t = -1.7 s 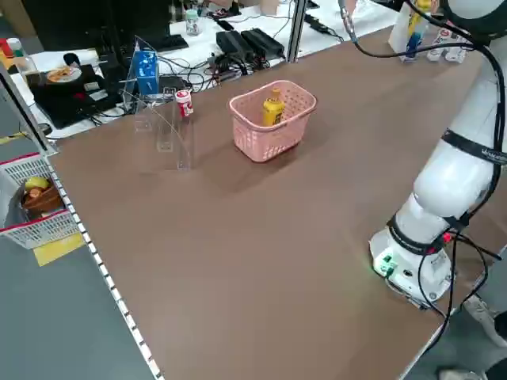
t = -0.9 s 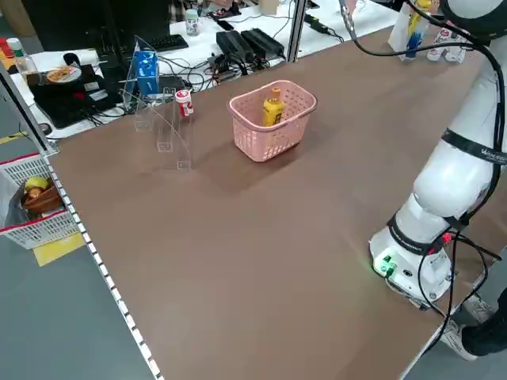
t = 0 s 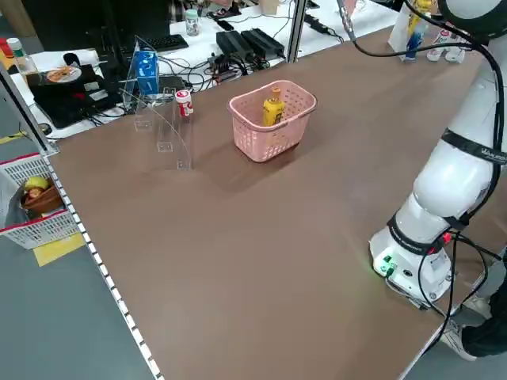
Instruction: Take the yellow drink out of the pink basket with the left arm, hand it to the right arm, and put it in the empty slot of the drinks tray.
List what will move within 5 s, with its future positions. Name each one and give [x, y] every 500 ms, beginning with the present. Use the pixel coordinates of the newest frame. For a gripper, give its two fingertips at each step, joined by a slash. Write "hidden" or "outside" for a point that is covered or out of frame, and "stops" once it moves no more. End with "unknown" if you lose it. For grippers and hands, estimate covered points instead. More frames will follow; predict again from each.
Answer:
left gripper: outside outside outside outside [255, 21]/[278, 15] [256, 38]/[277, 33] [257, 52]/[278, 46] [259, 66]/[278, 59] [261, 78]/[279, 69] [262, 85]/[280, 76] [265, 91]/[282, 81]

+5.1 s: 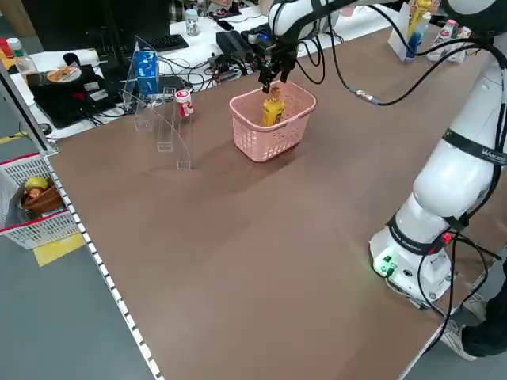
yellow drink bottle: [273, 118] [273, 118] [273, 118] [273, 118] [273, 118] [273, 118] [273, 115] [273, 111] [275, 102] [278, 83] [284, 67]
left gripper: [265, 93]/[283, 82] [266, 95]/[282, 85] [267, 97]/[282, 88] [268, 98]/[281, 90] [269, 97]/[280, 90] [270, 97]/[279, 90] [270, 93]/[279, 87] [270, 90]/[279, 84] [271, 79]/[281, 73] [274, 58]/[284, 51] [281, 39]/[291, 32]

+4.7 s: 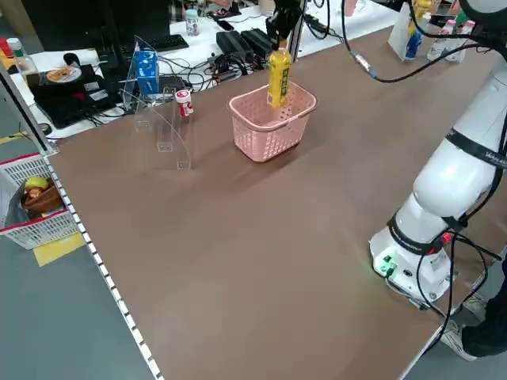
yellow drink bottle: [279, 76] [288, 61] [297, 46] [310, 42] [324, 44] [336, 41] [347, 45] [358, 50] [359, 58] [358, 67] [357, 73]
left gripper: [275, 49]/[285, 42] [285, 33]/[295, 26] [295, 16]/[306, 10] [307, 13]/[317, 6] [321, 17]/[330, 9] [334, 14]/[342, 7] [346, 19]/[354, 13] [358, 24]/[366, 19] [360, 35]/[367, 29] [358, 45]/[366, 40] [357, 53]/[365, 47]

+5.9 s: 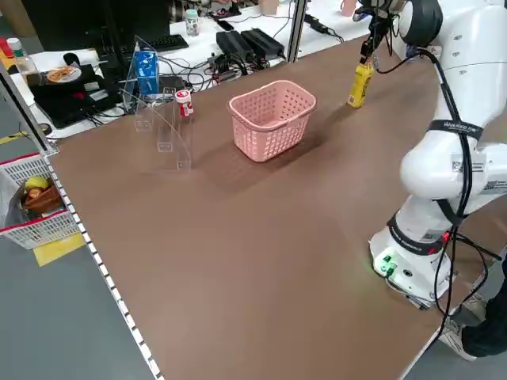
left gripper: [362, 63]/[370, 58] [363, 62]/[371, 55] [363, 60]/[373, 53] [353, 38]/[362, 30] outside outside outside outside outside outside outside

